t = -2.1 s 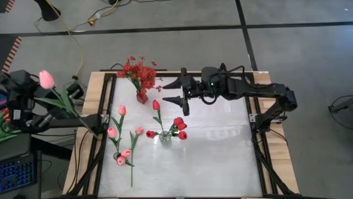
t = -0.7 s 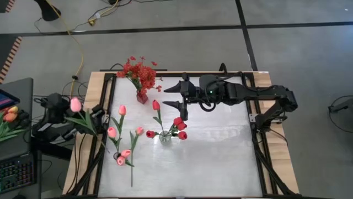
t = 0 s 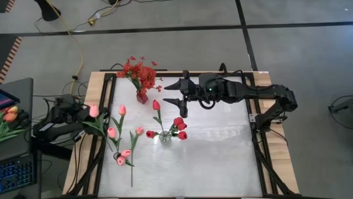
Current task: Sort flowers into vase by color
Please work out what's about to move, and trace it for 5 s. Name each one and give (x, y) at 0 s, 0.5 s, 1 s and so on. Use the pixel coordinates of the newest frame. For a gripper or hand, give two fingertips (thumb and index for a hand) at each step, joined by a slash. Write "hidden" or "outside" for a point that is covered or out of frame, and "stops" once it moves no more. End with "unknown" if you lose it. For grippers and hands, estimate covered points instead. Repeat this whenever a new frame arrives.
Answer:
pink tulip with green leaves: (98, 124) (99, 127) (101, 128) (101, 130) (103, 131) (103, 133) stops
robot's left gripper: (105, 136)/(105, 136) (105, 139)/(105, 139) (105, 140)/(105, 140) (107, 143)/(107, 143) (110, 143)/(110, 143) (108, 146)/(108, 146) stops
robot's right gripper: (163, 100)/(164, 89) (163, 99)/(165, 89) (163, 98)/(165, 88) (164, 98)/(165, 88) (164, 98)/(165, 88) (164, 98)/(165, 88) (160, 104)/(159, 93) (135, 118)/(133, 107) (125, 124)/(122, 110) (128, 149)/(123, 135) (129, 150)/(124, 136)

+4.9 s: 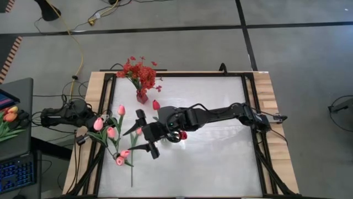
pink tulip with green leaves: (102, 134) (101, 135) (99, 133) (96, 132) (93, 131) (92, 130) (91, 130) (92, 130) (88, 122) (96, 103) (114, 92)
purple vase with pink tulips: (118, 143) (118, 143) (118, 143) (118, 143) (117, 144) (116, 147) (125, 149) (136, 154) stops
pale pink tulip: (115, 143) (115, 143) (115, 143) (114, 143) (113, 144) (113, 146) (125, 143) (147, 138) stops
robot's left gripper: (106, 147)/(106, 147) (109, 145)/(106, 147) (107, 146)/(103, 148) (106, 147)/(103, 149) (107, 146)/(106, 146) (105, 145)/(105, 145) (105, 146)/(105, 146) (105, 146)/(105, 146) (103, 137)/(103, 137) (126, 104)/(126, 104) (145, 96)/(145, 96)
robot's right gripper: (128, 150)/(124, 135) (129, 150)/(124, 136) (129, 149)/(124, 135) (129, 149)/(124, 135) (129, 148)/(124, 134) (129, 148)/(125, 134) (129, 147)/(125, 133) (130, 147)/(125, 133) (136, 130)/(134, 115) (147, 111)/(148, 97) (148, 101)/(148, 88)

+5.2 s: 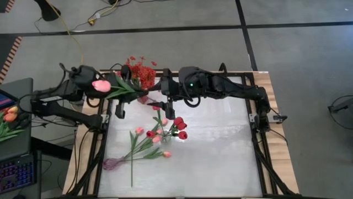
pink tulip with green leaves: (122, 91) (123, 87) (122, 85) (121, 87) (124, 83) (129, 83) (135, 71) (141, 68) (157, 74) (174, 72) (173, 74)
robot's left gripper: (148, 92)/(148, 92) (149, 90)/(149, 90) (149, 89)/(149, 89) (151, 88)/(150, 93) (132, 85)/(133, 96) (123, 79)/(124, 90) (122, 99)/(122, 108) (121, 128)/(120, 136) (121, 147)/(120, 154) (122, 152)/(123, 159) (120, 155)/(121, 162)
robot's right gripper: (148, 104)/(148, 90) (147, 101)/(147, 87) (147, 96)/(147, 90) (147, 93)/(147, 93) (148, 84)/(148, 84) (156, 91)/(156, 91) (161, 84)/(161, 83) (169, 82)/(169, 82) (179, 84)/(179, 83) (187, 88)/(188, 87) (187, 89)/(187, 89)

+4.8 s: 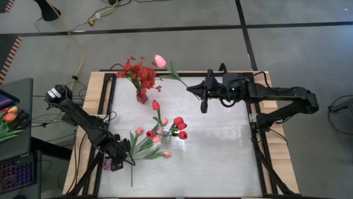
purple vase with pink tulips: (136, 154) (135, 154) (135, 153) (138, 152) (141, 148) (141, 148) (142, 140) (141, 134) (138, 134) (134, 128) (130, 116)
pale pink tulip: (147, 138) (147, 138) (147, 137) (151, 134) (154, 130) stops
clear vase with red tulips: (166, 128) (166, 128) (166, 128) (170, 126) (173, 125) (173, 125) (173, 125) (173, 124) (172, 123) (172, 124) (172, 126)
hand on the left: outside outside outside outside outside (335, 57)/(333, 55) outside (271, 26)/(269, 25) (255, 23)/(252, 22) (238, 18)/(235, 18) (229, 15)/(226, 15)
hand on the right: outside outside (349, 160)/(347, 163) (313, 144)/(311, 149) (308, 144)/(309, 151) (301, 54)/(304, 50) (286, 17)/(292, 15) (258, 39)/(261, 42) (238, 62)/(239, 67) (233, 60)/(235, 65) (231, 58)/(234, 64)
robot's left gripper: (121, 154)/(122, 162) (120, 155)/(121, 162) (121, 155)/(122, 161) (126, 153)/(126, 157) (126, 149)/(127, 152) (128, 148)/(128, 152) (128, 144)/(129, 147) (126, 137)/(126, 140) (122, 139)/(121, 143) (115, 142)/(112, 146) (115, 128)/(113, 132)

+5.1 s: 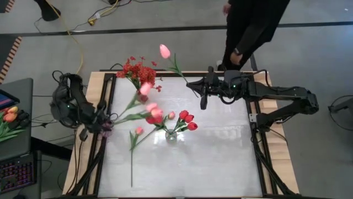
pink tulip with green leaves: (175, 67) (179, 59) (188, 61) (163, 71) (157, 81) (155, 75) (151, 73) (140, 71) (137, 71) (138, 63) (131, 84)
purple vase with pink tulips: (130, 114) (120, 90) (111, 77) (125, 80) (143, 80) (141, 78) (141, 75) (141, 74) (139, 73) (132, 68) (127, 86)
hand on the left: (227, 14)/(224, 14) (211, 20)/(207, 21) outside (197, 16)/(193, 18) (191, 15)/(188, 17) (193, 15)/(189, 16) (195, 15)/(191, 17) (198, 22)/(194, 24) (201, 26)/(197, 28) (197, 24)/(193, 26) (195, 24)/(191, 26)
hand on the right: (231, 58)/(233, 64) (208, 61)/(210, 66) (212, 66)/(213, 70) (208, 55)/(211, 60) (210, 45)/(212, 50) (209, 44)/(212, 49) (212, 46)/(214, 50) (224, 59)/(225, 64) (229, 67)/(230, 71) (226, 64)/(228, 70) (226, 62)/(228, 67)
robot's left gripper: (115, 126)/(112, 130) (113, 107)/(113, 112) (113, 95)/(114, 99) (131, 95)/(133, 99) (146, 95)/(148, 99) (146, 91)/(148, 95) (146, 89)/(148, 93) (146, 89)/(148, 93) (146, 88)/(148, 92) (142, 86)/(145, 90) (134, 89)/(136, 93)
robot's right gripper: (186, 85)/(186, 84) (186, 81)/(186, 80) (178, 82)/(178, 81) (154, 89)/(154, 88) (148, 91)/(148, 90) (146, 85)/(146, 84) (144, 84)/(144, 84) (141, 85)/(141, 84) (140, 88)/(140, 87) (140, 94)/(142, 84) (147, 93)/(150, 79)

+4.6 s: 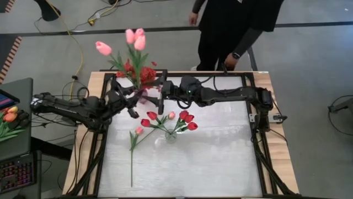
pink tulip with green leaves: (139, 61) (129, 90) (119, 119) (120, 135) (124, 148) (127, 159) (134, 158) (142, 160) (151, 166) stops
purple vase with pink tulips: (131, 67) (126, 90) (122, 113) (124, 128) (128, 140) (132, 151) (138, 151) (145, 153) (153, 159) stops
hand on the left: (195, 24)/(191, 25) (195, 24)/(191, 26) (195, 25)/(191, 26) (197, 26)/(193, 28) (199, 28)/(195, 30) (202, 30)/(197, 32) (203, 31)/(199, 33) (205, 31)/(201, 34) (205, 30)/(201, 32) stops
hand on the right: (225, 64)/(227, 69) (226, 62)/(228, 67) (228, 60)/(229, 64) (232, 61)/(233, 65) (237, 63)/(238, 67) (241, 66)/(243, 70) (240, 68)/(241, 72) (238, 69)/(239, 73) (234, 70)/(236, 74) stops
robot's left gripper: (140, 85)/(143, 89) (133, 94)/(135, 98) (127, 122)/(125, 127) (129, 141)/(126, 146) (131, 150)/(128, 154) (135, 156)/(133, 160) (139, 157)/(136, 161) (145, 156)/(142, 160) (150, 162)/(148, 166) stops
robot's right gripper: (141, 94)/(143, 82) (150, 94)/(152, 80) (156, 105)/(158, 91) (159, 107)/(162, 94) (170, 104)/(174, 91) (170, 104)/(175, 91) (170, 104)/(175, 91) (172, 108)/(177, 95) (177, 112)/(183, 100) (198, 107)/(206, 96) (204, 127)/(209, 116)

